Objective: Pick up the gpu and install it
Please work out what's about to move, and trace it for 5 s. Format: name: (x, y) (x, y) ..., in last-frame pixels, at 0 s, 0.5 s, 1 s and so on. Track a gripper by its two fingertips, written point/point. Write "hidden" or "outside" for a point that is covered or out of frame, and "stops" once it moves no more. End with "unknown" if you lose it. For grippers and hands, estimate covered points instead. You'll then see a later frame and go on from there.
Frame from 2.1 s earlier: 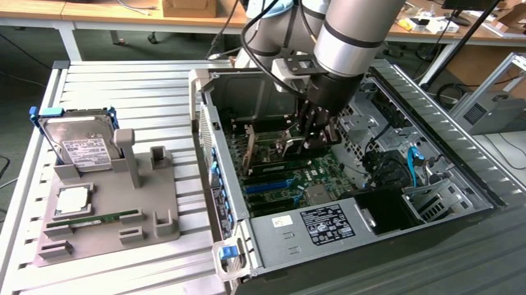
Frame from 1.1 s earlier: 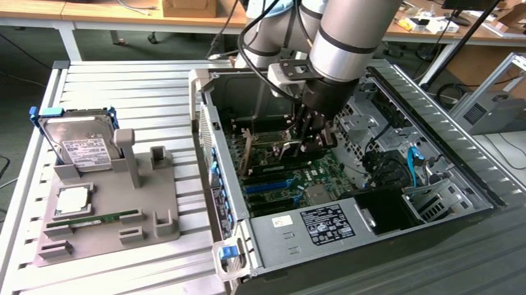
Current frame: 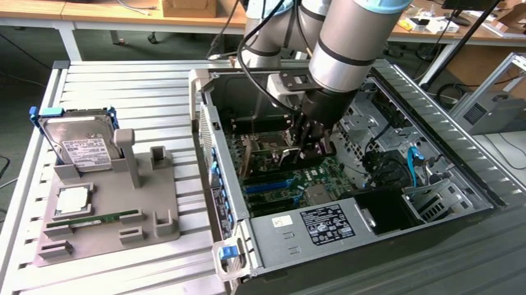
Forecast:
graphics card: (287, 156) (287, 157) (287, 158) (288, 159) (287, 161) (285, 163) stops
gripper: (295, 153)/(298, 160) (295, 153)/(298, 161) (295, 155)/(298, 163) (295, 156)/(299, 164) (295, 157)/(298, 165) (294, 160)/(297, 167) (294, 160)/(297, 168) stops

